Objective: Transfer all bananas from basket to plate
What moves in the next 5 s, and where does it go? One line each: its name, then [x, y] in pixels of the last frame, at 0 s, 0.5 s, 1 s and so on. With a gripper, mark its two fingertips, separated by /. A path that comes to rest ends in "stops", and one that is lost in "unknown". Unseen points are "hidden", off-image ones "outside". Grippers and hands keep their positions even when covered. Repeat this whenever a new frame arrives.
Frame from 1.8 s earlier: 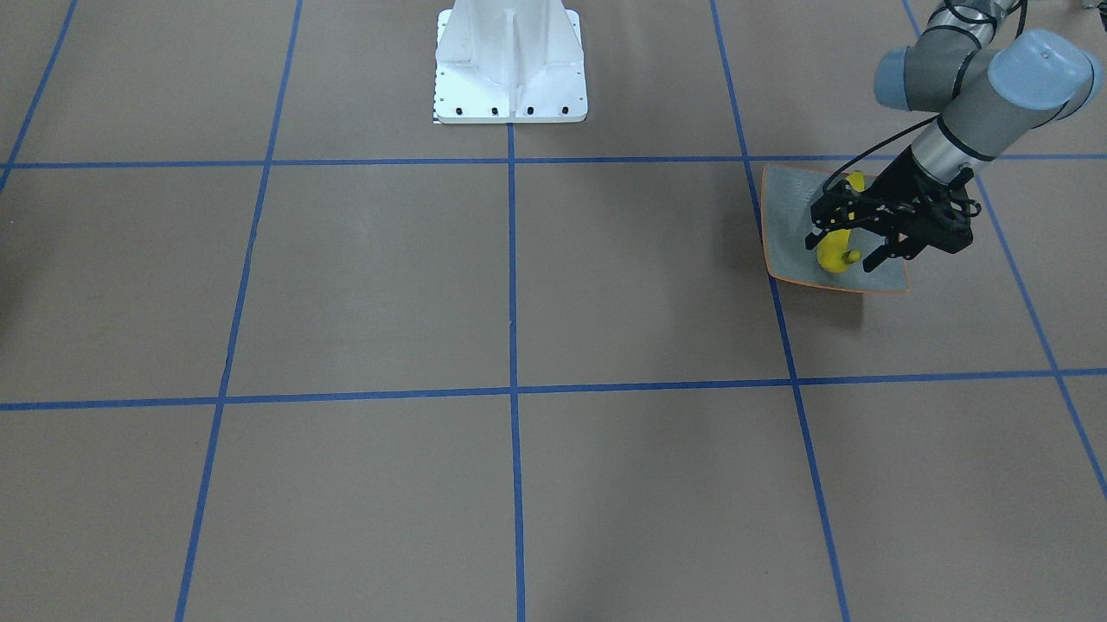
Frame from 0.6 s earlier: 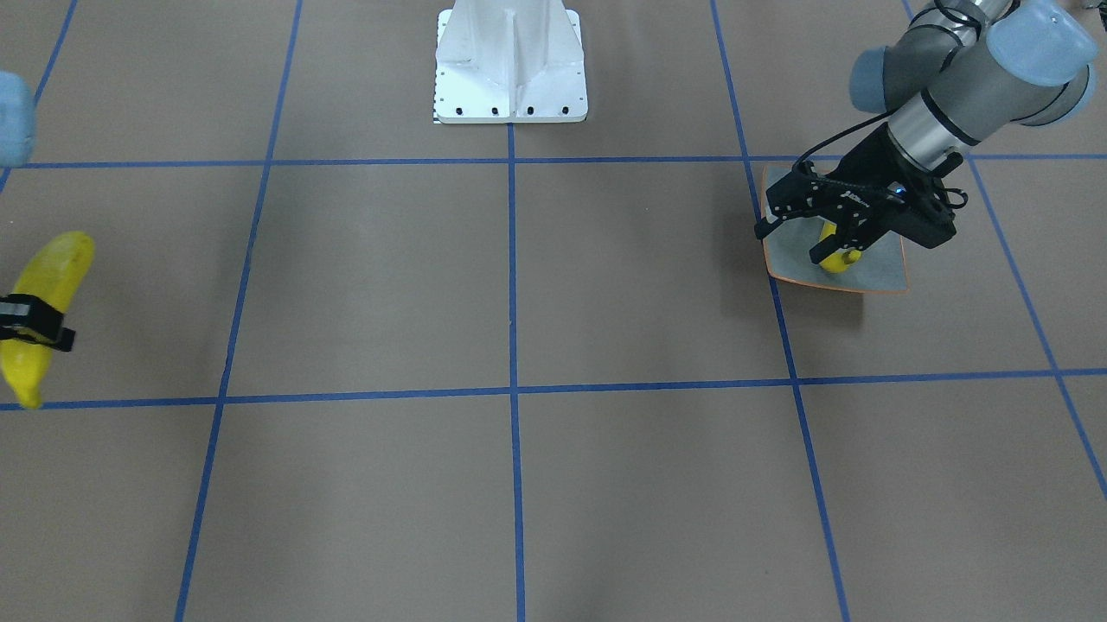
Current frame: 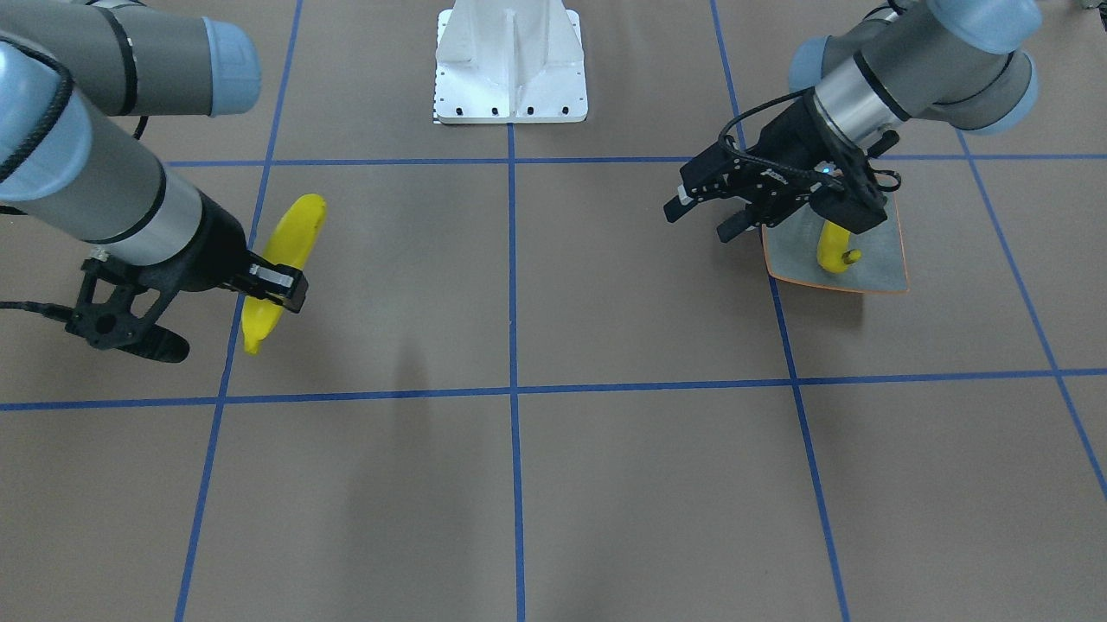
slender yellow banana: [280, 271] [356, 274] [432, 276] [461, 271] [474, 263] [481, 257] [482, 253] stops
robot's left gripper: [723, 238]/[674, 218] [642, 210]/[590, 185] [574, 189]/[520, 157] [537, 201]/[481, 170] [536, 219]/[479, 190] [521, 226]/[462, 195] [519, 235]/[461, 206] [513, 237]/[463, 214] [506, 237]/[467, 219] [505, 239]/[474, 223] [504, 240]/[479, 226]
robot's right gripper: [295, 306]/[262, 297] [410, 328]/[380, 315] [461, 316]/[432, 303] [486, 302]/[457, 290] [491, 296]/[462, 284] [494, 291]/[465, 281] [495, 283]/[466, 273] [496, 281]/[467, 271] [496, 282]/[467, 272] [496, 282]/[467, 273] [498, 277]/[434, 259]

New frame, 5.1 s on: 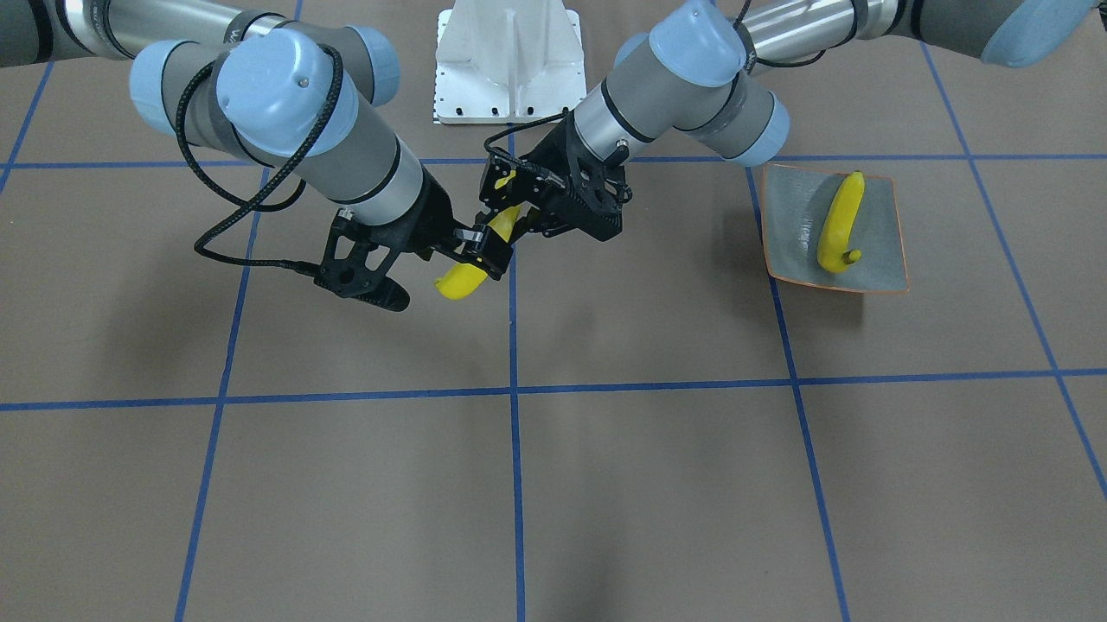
slender yellow banana: [486, 247] [497, 250] [585, 231] [685, 209] [781, 189] [806, 198] [830, 206] [835, 211] [820, 211] stops
robot's left gripper: [505, 240]/[479, 226] [511, 243]/[486, 230] [582, 214]/[561, 209] [683, 163]/[676, 166] [782, 168]/[789, 174] [836, 188]/[847, 195] [846, 191]/[858, 198] [848, 197]/[863, 206] [851, 187]/[885, 202] [854, 185]/[888, 200] [843, 192]/[875, 207]
robot's right gripper: [497, 275]/[432, 258] [468, 282]/[402, 263] [429, 303]/[365, 279] [422, 309]/[358, 284] [423, 311]/[359, 286] [423, 309]/[360, 285] [420, 310]/[357, 285] [417, 311]/[354, 286] [414, 313]/[352, 288] [411, 314]/[349, 289] [385, 323]/[321, 301]

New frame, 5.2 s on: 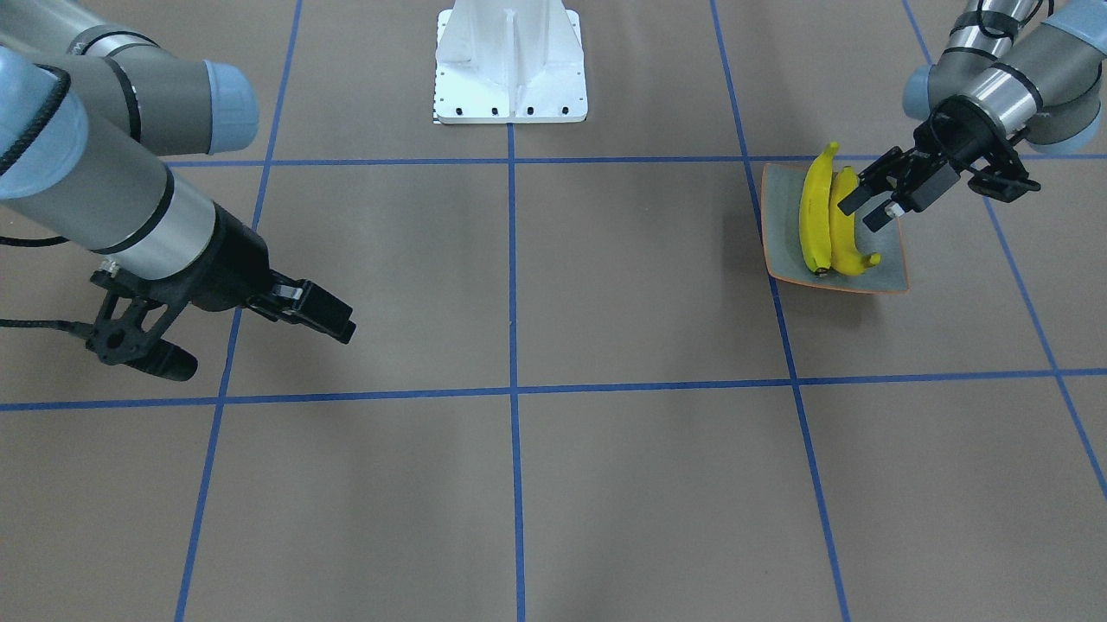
robot's left gripper: [841, 211]/[866, 224] [873, 271]/[864, 276] [866, 292]/[839, 296] [856, 295]/[827, 298] [849, 297]/[819, 299] [840, 298]/[809, 299] stops
robot's right gripper: [348, 335]/[282, 316] [210, 367]/[140, 356] outside outside outside outside outside outside outside outside outside

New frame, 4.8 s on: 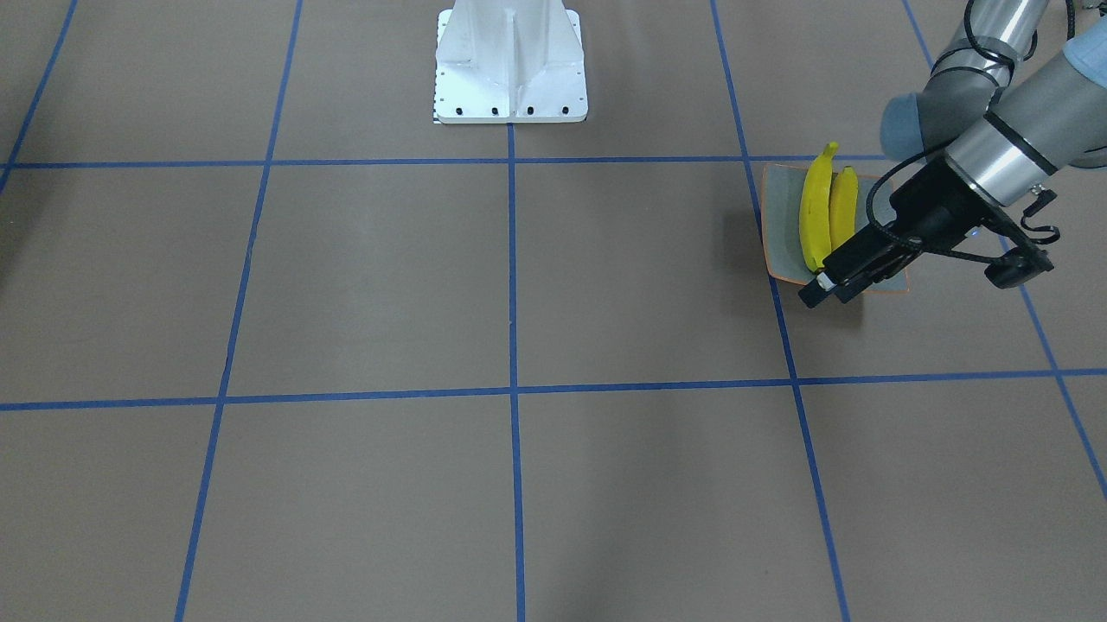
thick yellow banana: hidden hidden hidden hidden hidden [150, 301] [228, 285] [350, 259] [408, 207] [461, 153] [463, 145]
robot's left gripper: [837, 299]/[805, 301] [838, 302]/[807, 305] [841, 310]/[811, 314] [837, 310]/[807, 314] [822, 310]/[791, 312] [795, 311]/[761, 313] [734, 303]/[700, 303] [686, 277]/[656, 274] [631, 218]/[607, 207] [581, 150]/[574, 120] [539, 131]/[538, 98]
robot's right gripper: outside outside outside outside outside [69, 247]/[33, 254] [264, 239]/[233, 250] [356, 203]/[331, 218] [434, 144]/[415, 163] [467, 90]/[454, 114] [464, 73]/[454, 99]

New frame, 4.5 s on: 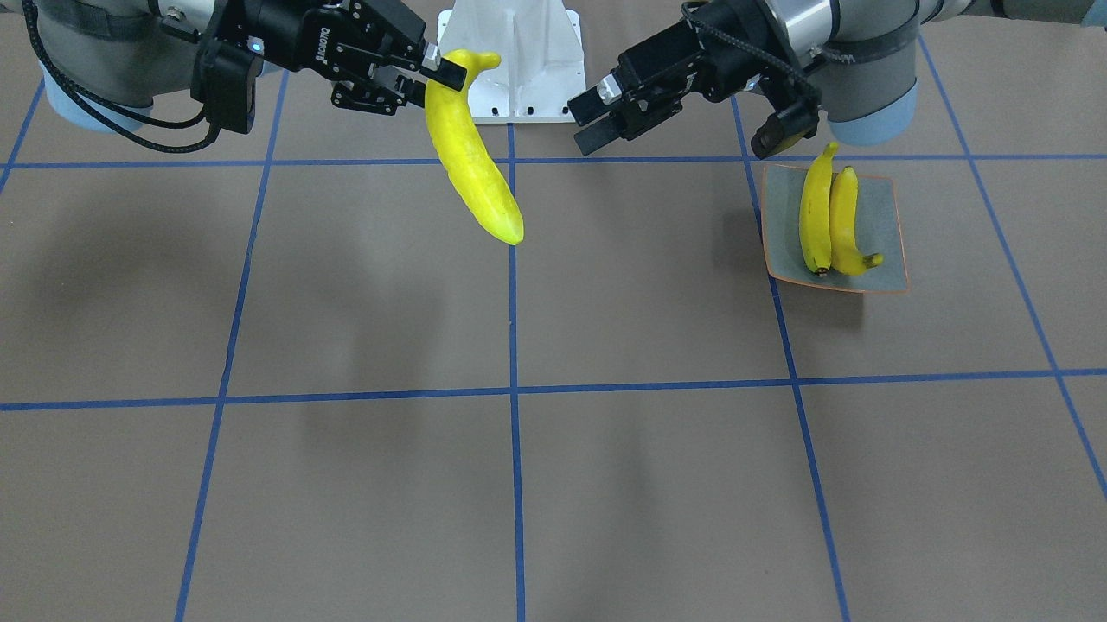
thick yellow banana: [464, 150] [463, 145] [462, 139] [462, 134] [462, 130] [462, 126] [461, 126] [467, 132] [497, 162] [528, 191] [614, 209]
robot's left gripper: [580, 148]/[574, 118] [536, 130]/[535, 97] [491, 128]/[489, 98] [471, 150]/[470, 121] [466, 158]/[465, 129] [458, 156]/[457, 130] [450, 155]/[449, 142] [450, 156]/[449, 143] [456, 166]/[455, 154] [513, 215]/[513, 205] [604, 264]/[588, 258]
robot's right gripper: [467, 88]/[454, 112] [464, 73]/[454, 99] [464, 70]/[454, 96] [462, 61]/[453, 88] [462, 59]/[453, 85] [461, 59]/[452, 85] [460, 57]/[451, 84] [455, 33]/[437, 92] [420, 29]/[404, 92] [225, 143]/[204, 197] [39, 278]/outside

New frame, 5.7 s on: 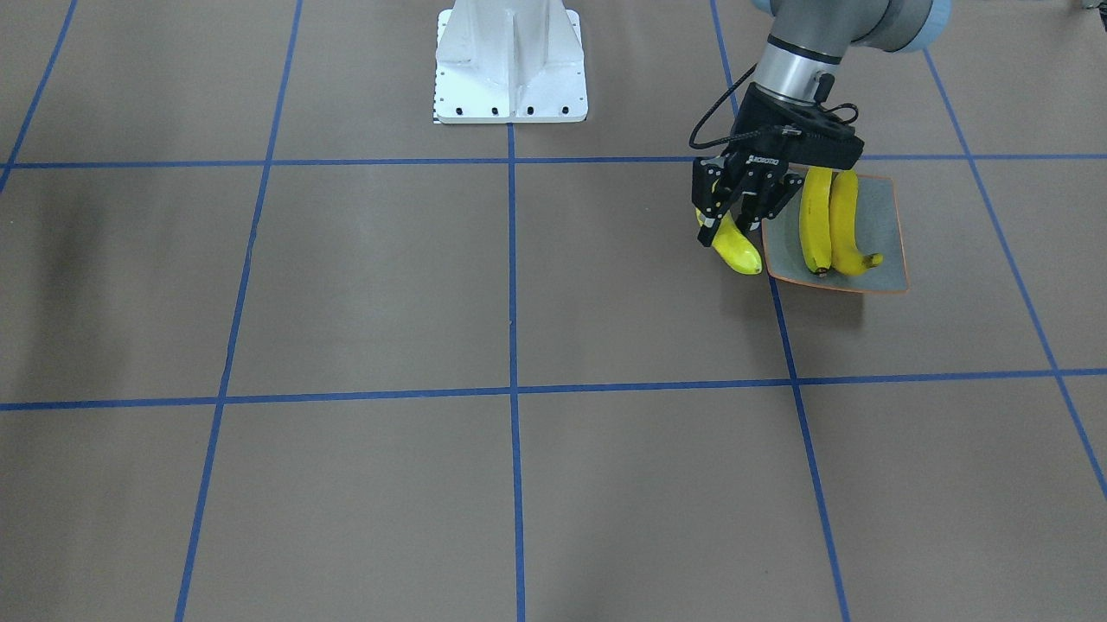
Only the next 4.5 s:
thick yellow banana: [728, 233] [763, 233] [798, 233] [825, 233] [816, 231] [808, 230] [804, 231] stops
robot's left gripper: [724, 248]/[697, 246] [831, 234]/[802, 234] [848, 245]/[819, 246] [829, 243]/[803, 246] [813, 237]/[788, 240] [813, 238]/[788, 241] [812, 238]/[783, 241] [821, 228]/[765, 233] [810, 219]/[751, 219] [803, 229]/[741, 229]

